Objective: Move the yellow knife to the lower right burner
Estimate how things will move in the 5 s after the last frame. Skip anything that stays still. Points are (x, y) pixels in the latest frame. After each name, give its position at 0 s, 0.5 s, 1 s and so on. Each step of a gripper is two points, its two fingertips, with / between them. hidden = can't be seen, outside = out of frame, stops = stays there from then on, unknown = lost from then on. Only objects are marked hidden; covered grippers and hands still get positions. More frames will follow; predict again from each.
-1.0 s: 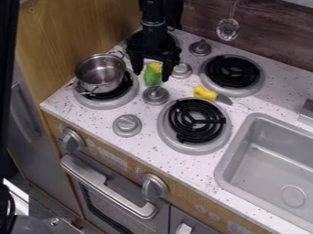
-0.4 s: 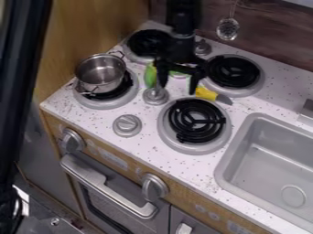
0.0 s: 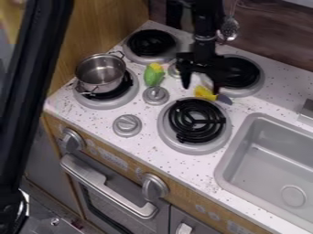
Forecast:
yellow-handled toy knife: (212, 95) (211, 95) (210, 94) (199, 92) (186, 91) (180, 90) (170, 86) (173, 84) (177, 82) stops
black robot gripper: (186, 88)/(216, 94) (204, 94)/(233, 99) (205, 91)/(233, 96) (194, 89)/(220, 97) (180, 88)/(207, 97) (175, 91)/(203, 95) (172, 89)/(200, 87) (178, 96)/(200, 93) (185, 93)/(200, 91) (184, 94)/(190, 94) (170, 88)/(182, 90)

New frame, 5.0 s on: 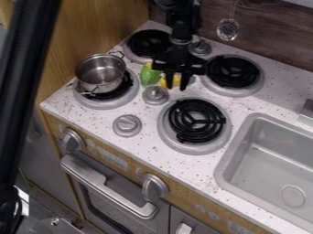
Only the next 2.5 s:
yellow-handled toy knife: (177, 81) (177, 81) (176, 81) (176, 81) (179, 84) (180, 94)
green and yellow toy corn: (150, 74) (149, 73) (145, 70) stops
black robot gripper: (170, 88)/(182, 90) (148, 85)/(173, 93) (151, 79)/(175, 88) (155, 84)/(176, 92) (164, 92)/(178, 96) (164, 102)/(179, 108)

